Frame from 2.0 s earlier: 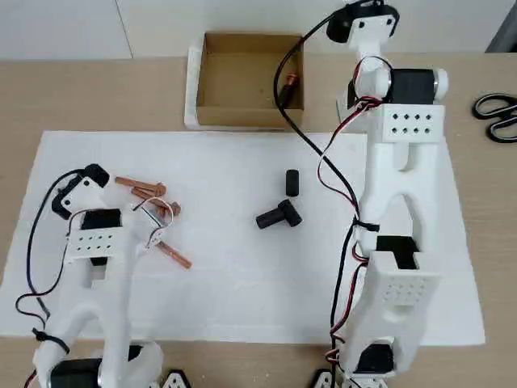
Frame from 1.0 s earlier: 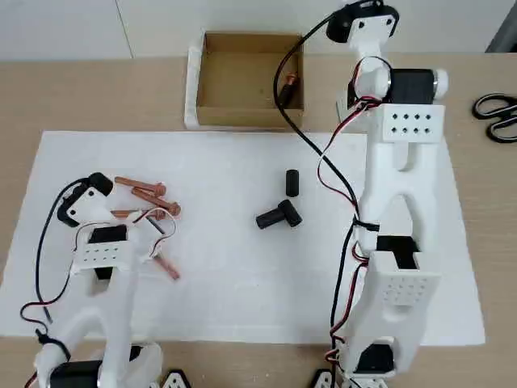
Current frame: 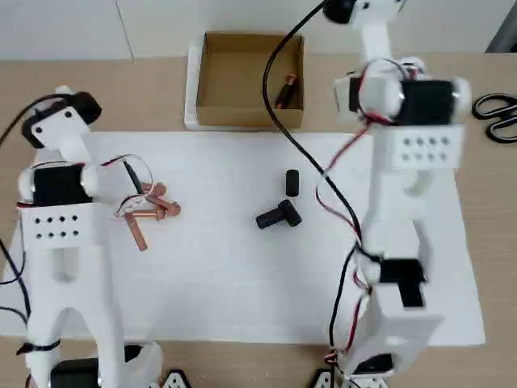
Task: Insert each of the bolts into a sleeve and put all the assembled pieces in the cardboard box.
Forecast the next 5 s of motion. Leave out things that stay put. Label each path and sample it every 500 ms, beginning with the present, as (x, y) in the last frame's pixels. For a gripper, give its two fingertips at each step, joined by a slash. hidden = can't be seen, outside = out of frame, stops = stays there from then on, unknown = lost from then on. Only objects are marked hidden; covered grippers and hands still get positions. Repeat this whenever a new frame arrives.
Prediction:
copper bolt: (132, 224) (155, 207) (162, 176) (169, 151) (172, 153) (200, 158) (234, 163) (257, 168) (265, 177) (268, 180) (269, 182)
black sleeve: hidden hidden hidden (318, 183) (311, 183) (298, 199) (284, 216) (273, 221) stops
left gripper: (122, 213)/(132, 209) (143, 177)/(156, 173) (152, 155)/(165, 151) (160, 137)/(174, 133) (163, 139)/(177, 135) (191, 142)/(205, 138) (223, 145)/(238, 142) (246, 149)/(261, 146) (254, 157)/(270, 155) (257, 160)/(272, 159) (257, 161)/(273, 160)
right gripper: (355, 102)/(371, 102) (376, 91)/(400, 87) (340, 145)/(360, 141) (309, 190)/(326, 185) (302, 187)/(319, 181) (289, 202)/(306, 195) (274, 218)/(292, 211) (264, 224)/(281, 216) (265, 226)/(282, 217) stops

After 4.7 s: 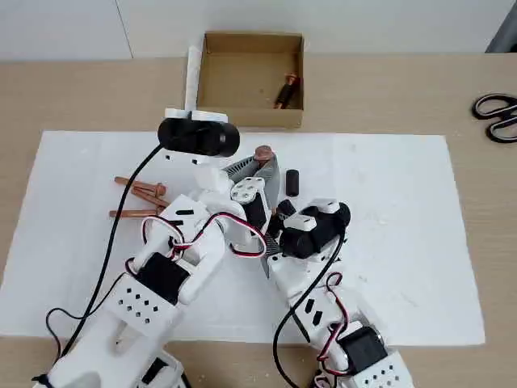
copper bolt: (268, 179) (269, 183) (269, 189) (269, 198) (265, 203) (264, 204) (262, 212) (262, 219) (265, 226) (268, 227) (293, 222)
black sleeve: (275, 223) (275, 224) (275, 224) (274, 226) (272, 226) (269, 228) (266, 229) (265, 229) (267, 229) (269, 228) (294, 225)
left gripper: (257, 159)/(272, 158) (258, 163)/(273, 161) (258, 169)/(274, 168) (258, 179)/(274, 179) (253, 186)/(269, 186) (252, 188)/(268, 188) (249, 197)/(266, 197) (249, 206)/(265, 207) (243, 214)/(270, 221) (209, 202)/(254, 201) (141, 207)/(182, 204)
right gripper: (266, 227)/(283, 218) (266, 228)/(283, 219) (266, 228)/(283, 220) (265, 230)/(282, 221) (263, 230)/(280, 221) (261, 232)/(277, 223) (258, 233)/(274, 224) (257, 233)/(273, 224) (258, 232)/(275, 224) (258, 230)/(276, 222) (282, 225)/(302, 220)

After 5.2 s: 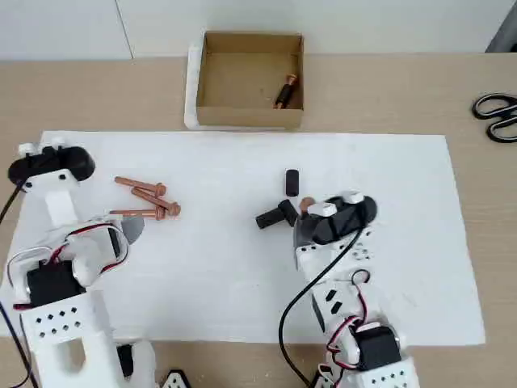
copper bolt: (309, 220) (317, 165) hidden hidden hidden hidden (254, 86) (257, 85) stops
black sleeve: (310, 223) (317, 169) hidden hidden hidden hidden (254, 93) (257, 92) stops
left gripper: (109, 217)/(143, 217) (108, 219)/(142, 218) (109, 228)/(144, 226) stops
right gripper: (299, 223)/(318, 218) (303, 144)/(322, 141) (289, 51)/(304, 48) (259, 46)/(273, 42) (245, 64)/(259, 60) (241, 73)/(258, 70) (248, 58)/(270, 53) (273, 33)/(297, 30) (297, 67)/(324, 67) (300, 102)/(327, 101) (298, 133)/(324, 132)

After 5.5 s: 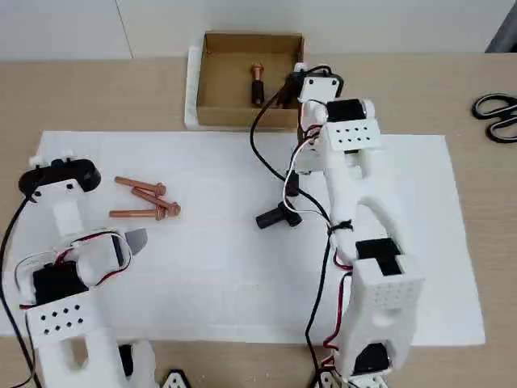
copper bolt: (138, 213) (138, 213) (138, 213) (138, 213) (138, 213) (138, 213) (138, 213) (138, 213) (138, 215) (142, 221) (145, 226)
black sleeve: (292, 183) (292, 183) (291, 183) (310, 176) (342, 165) (374, 154) stops
left gripper: (111, 231)/(145, 229) (111, 231)/(145, 229) (111, 231)/(145, 229) (106, 228)/(143, 230) (97, 222)/(139, 233) (89, 216)/(135, 236) (136, 192)/(131, 218) (140, 194)/(135, 218) (149, 204)/(148, 227) (151, 212)/(152, 228) (148, 216)/(151, 226)
right gripper: (296, 164)/(322, 162) (278, 175)/(303, 172) (280, 181)/(299, 178) (302, 175)/(317, 172) (334, 163)/(349, 162) (366, 151)/(382, 152) stops

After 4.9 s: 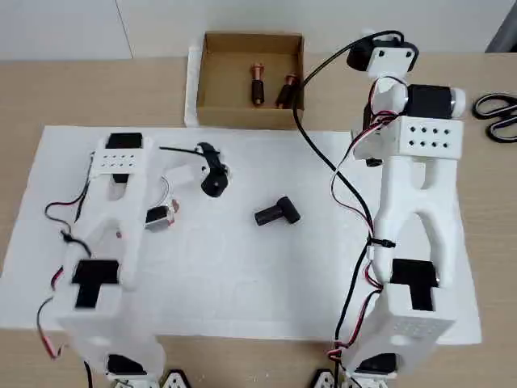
copper bolt: (145, 226) hidden (125, 204) (131, 200) (149, 181) (189, 181) (207, 184) (220, 183) (223, 184) (224, 184) (229, 188)
black sleeve: (374, 154) (359, 152) (378, 123) (367, 181) (305, 185) (272, 210) (255, 219) (249, 223) (245, 225) stops
left gripper: (153, 218)/(156, 229) (128, 205)/(132, 216) (124, 189)/(138, 192) (125, 185)/(140, 183) (129, 169)/(145, 160) (169, 166)/(186, 160) (190, 169)/(207, 165) (203, 168)/(221, 165) (206, 168)/(224, 165) (207, 168)/(225, 165) (212, 171)/(231, 168)
right gripper: (366, 151)/(382, 152) (351, 150)/(368, 150) (366, 129)/(389, 125) (353, 181)/(377, 175) (292, 185)/(313, 179) (260, 214)/(279, 206) (244, 222)/(264, 212) (238, 225)/(258, 215) (235, 227)/(254, 217) stops

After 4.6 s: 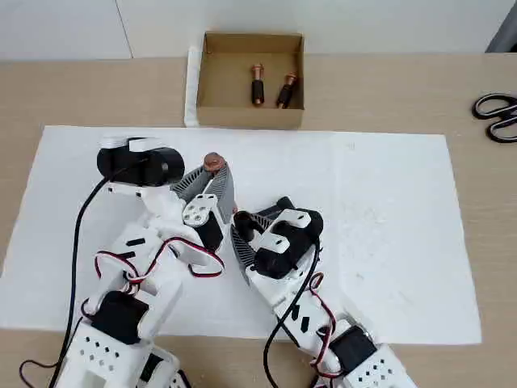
copper bolt: (225, 184) (229, 188) (229, 189) (230, 190) (233, 196) (236, 206) (238, 218) (241, 225) (247, 229) (259, 222) (307, 173)
black sleeve: (245, 226) (246, 227) (246, 227) (246, 227) (246, 229) (245, 231) (244, 233) (244, 233) (248, 232) (259, 224) (307, 176)
left gripper: (207, 168)/(225, 165) (212, 172)/(231, 168) (212, 173)/(231, 170) (213, 174)/(232, 171) (217, 180)/(235, 178) (220, 190)/(238, 189) (223, 204)/(241, 203) (219, 208)/(243, 210) (162, 197)/(211, 201) (33, 200)/(89, 177) (51, 228)/(100, 214)
right gripper: (233, 227)/(254, 217) (235, 230)/(254, 219) (235, 230)/(254, 219) (235, 231)/(254, 219) (235, 232)/(254, 220) (235, 234)/(253, 222) (234, 235)/(252, 223) (234, 236)/(252, 223) (236, 233)/(255, 221) (247, 223)/(267, 214) (294, 175)/(315, 167)

